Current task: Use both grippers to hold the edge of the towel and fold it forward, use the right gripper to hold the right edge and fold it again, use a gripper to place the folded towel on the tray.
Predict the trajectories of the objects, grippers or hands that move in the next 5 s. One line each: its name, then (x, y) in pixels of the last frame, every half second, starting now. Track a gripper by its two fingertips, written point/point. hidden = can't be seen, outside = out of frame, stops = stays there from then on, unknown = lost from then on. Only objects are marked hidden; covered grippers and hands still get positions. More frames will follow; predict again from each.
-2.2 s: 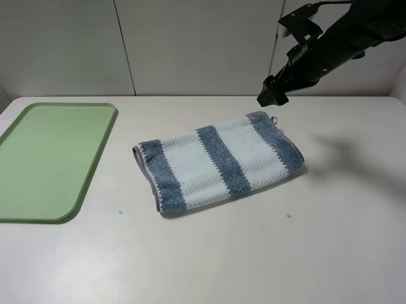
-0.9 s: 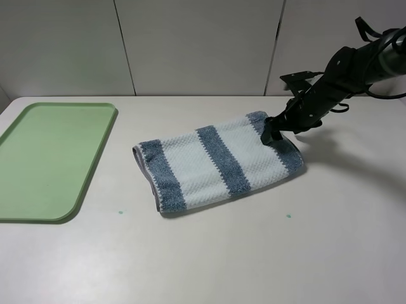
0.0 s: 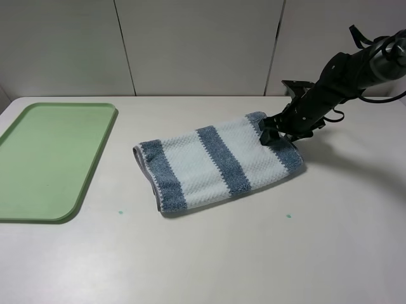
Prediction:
blue and white striped towel: (219, 161) (221, 161) (225, 164) (258, 162) (277, 159) (278, 155) (266, 155) (252, 155) (244, 157) (242, 163) (242, 167)
right gripper: (263, 142)/(286, 143) (269, 147)/(274, 147) (276, 149)/(279, 149) (308, 142)/(311, 142) (326, 136)/(330, 136) (316, 125)/(320, 125) (285, 125)/(289, 125) (256, 127)/(260, 127) (243, 134)/(246, 134) (237, 144)/(241, 144) (226, 153)/(247, 147)

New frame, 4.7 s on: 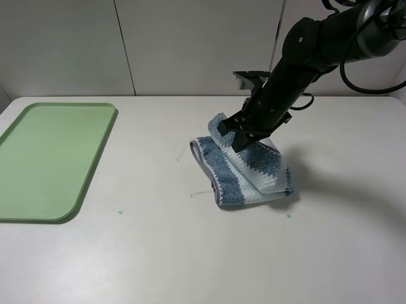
right gripper: (235, 149)/(239, 149) (220, 155)/(250, 147) (213, 156)/(250, 150) (205, 144)/(245, 134) (216, 131)/(259, 116) (273, 130)/(319, 110) (343, 162)/(382, 152) (379, 186)/(405, 177) outside outside outside

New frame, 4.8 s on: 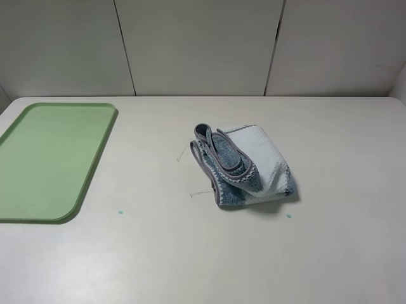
left gripper: outside outside outside outside outside (74, 132)/(72, 139) (124, 126)/(104, 139) (187, 119)/(144, 139) (218, 133)/(174, 159) (232, 151)/(189, 176) (240, 161)/(197, 184)

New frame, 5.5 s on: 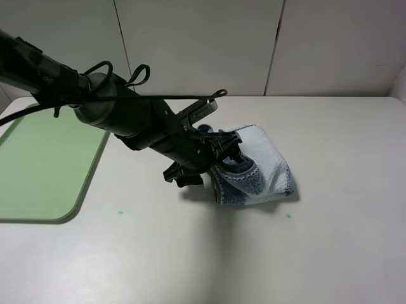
blue and white striped towel: (244, 167) (241, 167) (241, 167) (230, 166) (196, 160) (161, 155) (127, 149) (90, 142) (56, 143) (46, 153) (45, 160)
left gripper: (243, 160)/(202, 181) (223, 174)/(216, 178) (223, 174)/(216, 178) (210, 174)/(203, 178) (176, 162)/(169, 166) (143, 151)/(136, 155) (109, 139)/(102, 143) (73, 130)/(66, 134) (39, 129)/(32, 133) (30, 146)/(23, 150) (31, 159)/(23, 163)

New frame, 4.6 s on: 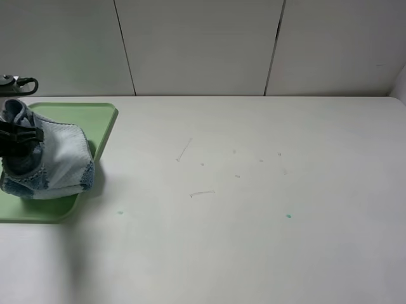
blue and white striped towel: (45, 156) (45, 161) (45, 169) (44, 171) (41, 172) stops
left gripper: (30, 151)/(22, 155) (32, 162)/(23, 166) (51, 168)/(6, 176) (50, 175)/(0, 184) (32, 174)/(0, 183) (6, 174)/(0, 183) outside outside outside outside outside

